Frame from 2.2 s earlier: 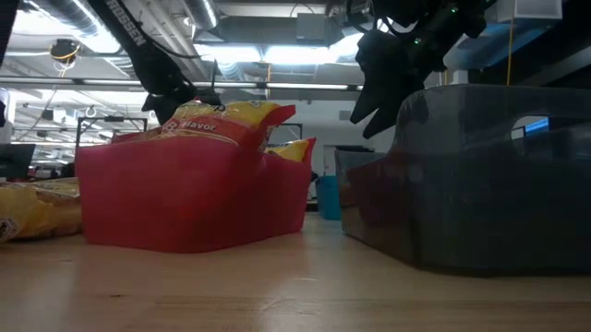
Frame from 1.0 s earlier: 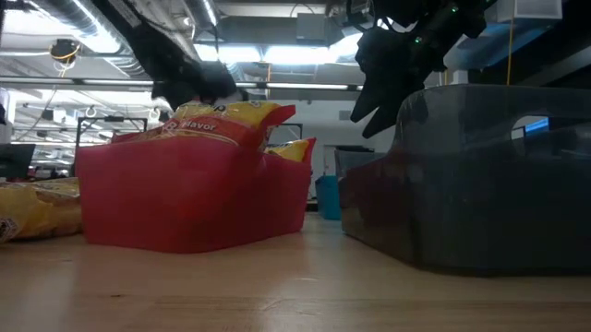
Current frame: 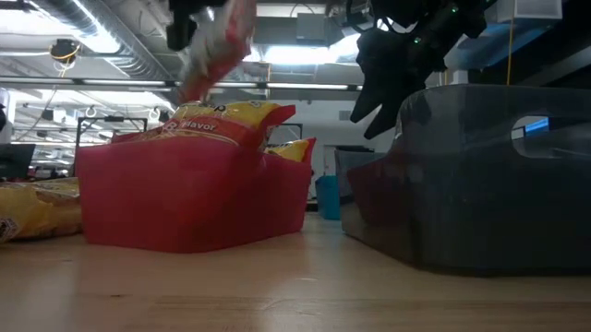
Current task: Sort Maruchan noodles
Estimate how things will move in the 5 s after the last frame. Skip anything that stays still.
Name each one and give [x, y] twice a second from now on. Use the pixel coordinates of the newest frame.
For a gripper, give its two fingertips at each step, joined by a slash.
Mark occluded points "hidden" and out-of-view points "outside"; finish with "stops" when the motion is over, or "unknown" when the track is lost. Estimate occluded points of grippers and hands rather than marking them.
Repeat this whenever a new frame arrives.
red Maruchan beef ramen packet: [220, 44] [219, 14] [259, 30] [211, 61] [178, 87] [186, 96] [198, 95] [194, 96] [182, 99] stops
red Maruchan beef ramen packet: [208, 141] [208, 141] [208, 141] [207, 148] [207, 151] [212, 153] stops
robot's left gripper: [240, 1]/[240, 0] outside outside [164, 13]/[164, 13] [83, 89]/[83, 89] [121, 119]/[121, 119] [132, 122]/[133, 117] [123, 120]/[125, 115] [118, 50]/[119, 42] [103, 23]/[102, 10] [127, 32]/[126, 19]
robot's right gripper: [351, 122]/[364, 138] [350, 121]/[365, 138] [350, 120]/[365, 138] [350, 119]/[366, 138] [350, 119]/[365, 138] [350, 119]/[365, 138] [350, 119]/[365, 138] [351, 118]/[365, 138] [354, 121]/[369, 140] [358, 124]/[372, 142] [324, 97]/[336, 122]

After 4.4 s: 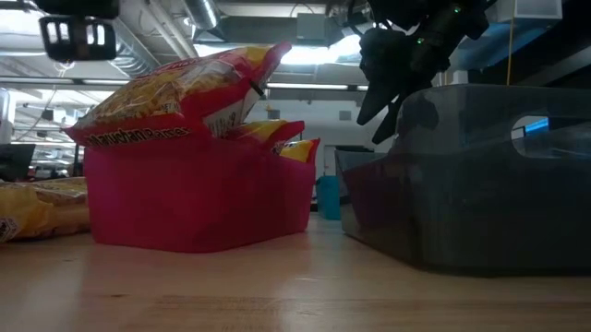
red Maruchan beef ramen packet: [182, 99] [182, 99] [182, 99] [182, 99] [182, 99] [182, 99] [182, 99] [190, 102] [193, 103] [201, 106] [207, 110]
red Maruchan beef ramen packet: [214, 153] [214, 153] [214, 153] [214, 153] [214, 153] [214, 153] [215, 153] [220, 155] [224, 157] [231, 154] [235, 152]
pink plastic bin: [199, 194] [199, 194] [199, 194] [199, 194] [199, 194] [199, 194] [200, 194] [202, 194] [205, 194] [213, 194] [216, 195]
robot's left gripper: [100, 17]/[99, 4] [129, 30]/[128, 17] [120, 37]/[119, 25] [117, 54]/[116, 42] [125, 51]/[124, 39] [128, 51]/[127, 39] [129, 86]/[129, 75] [157, 91]/[157, 91] [138, 136]/[138, 136] [167, 138]/[167, 138] [171, 136]/[171, 136]
robot's right gripper: [358, 124]/[372, 142] [342, 111]/[355, 134] [278, 100]/[293, 122] [266, 112]/[282, 134] [257, 120]/[274, 145] [243, 135]/[262, 162] [237, 130]/[257, 159] [246, 142]/[251, 149] [248, 146]/[248, 146] [236, 124]/[236, 125] [240, 130]/[240, 130]

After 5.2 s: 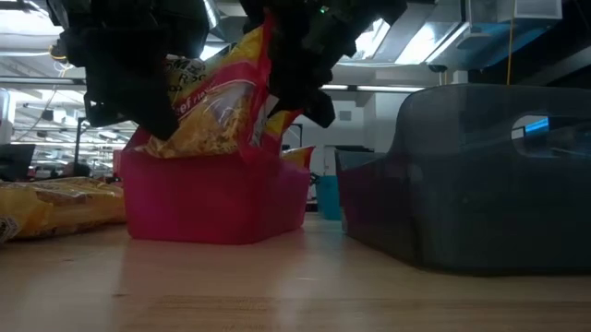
red Maruchan beef ramen packet: [208, 113] [211, 116] [217, 123] [220, 127] [224, 132] [227, 136] [232, 140] [235, 144] stops
red Maruchan beef ramen packet: [235, 151] [239, 150] [242, 149] [242, 147] [242, 145] [242, 144] [244, 145] [247, 146] [249, 148] stops
pink plastic bin: [216, 195] [218, 196] [223, 196] [224, 195] [226, 195] stops
robot's left gripper: [170, 136]/[170, 136] [175, 137]/[175, 137] [186, 135]/[186, 135] [200, 126]/[200, 126] [188, 136]/[188, 136] [193, 136]/[193, 136] [204, 155]/[204, 155] [209, 141]/[209, 140] [215, 100]/[218, 94] [218, 62]/[220, 55] [227, 76]/[230, 71]
robot's right gripper: [238, 124]/[238, 124] [244, 111]/[244, 111] [245, 108]/[245, 108] [247, 96]/[247, 96] [247, 96]/[247, 96] [243, 78]/[243, 78] [242, 78]/[242, 78] [242, 78]/[242, 78] [255, 90]/[257, 92] [248, 81]/[258, 89] [269, 64]/[278, 71]

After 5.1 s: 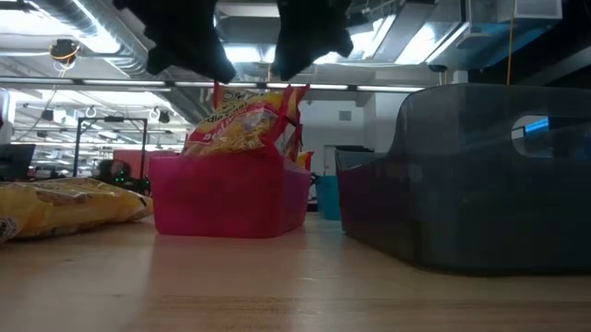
robot's left gripper: [231, 81]/[234, 77] [236, 125]/[239, 122] [240, 115]/[243, 112] [236, 67]/[238, 63] [159, 85]/[160, 84] [155, 57]/[155, 52] [171, 56]/[172, 51] [175, 51]/[175, 46] [178, 54]/[180, 50] stops
robot's right gripper: [273, 76]/[282, 81] [278, 95]/[283, 98] [279, 98]/[281, 99] [314, 94]/[316, 94] [414, 84]/[415, 84] [458, 58]/[458, 60] [470, 89]/[469, 90] [456, 71]/[456, 73] [450, 100]/[451, 102] [442, 150]/[458, 156] [450, 190]/[474, 192]

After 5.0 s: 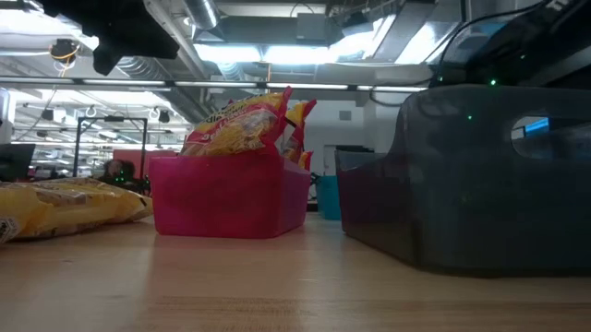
yellow-pink Maruchan ramen packet: hidden hidden hidden hidden hidden hidden [373, 134] [349, 152] [343, 166] [339, 176] [339, 172]
robot's right gripper: [450, 190]/[474, 192] [440, 209]/[467, 216] [438, 209]/[458, 216] [444, 209]/[446, 210] [440, 174]/[440, 174] [415, 116]/[415, 116] [373, 113]/[373, 113] [348, 138]/[348, 138] [347, 150]/[347, 150] [344, 161]/[348, 163] [339, 152]/[352, 158]

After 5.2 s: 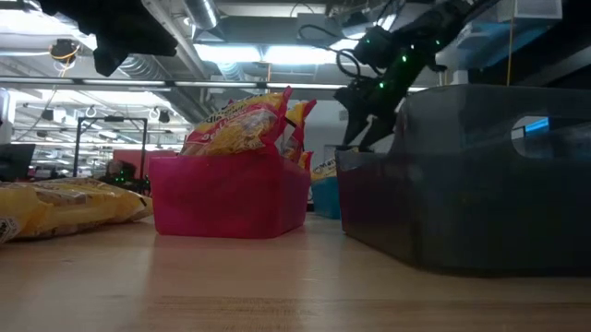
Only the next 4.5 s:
yellow-pink Maruchan ramen packet: [340, 170] [340, 170] [339, 172] [335, 176] [332, 179] stops
teal plastic bin: [344, 196] [344, 196] [343, 196] [338, 197] [334, 197] stops
robot's right gripper: [344, 144]/[359, 149] [363, 154]/[377, 157] [366, 176]/[368, 176] [351, 179]/[352, 179] [346, 169]/[346, 169] [369, 159]/[369, 159] [460, 138]/[460, 138] [502, 150]/[507, 154] [525, 193]/[547, 202] [487, 200]/[511, 218]

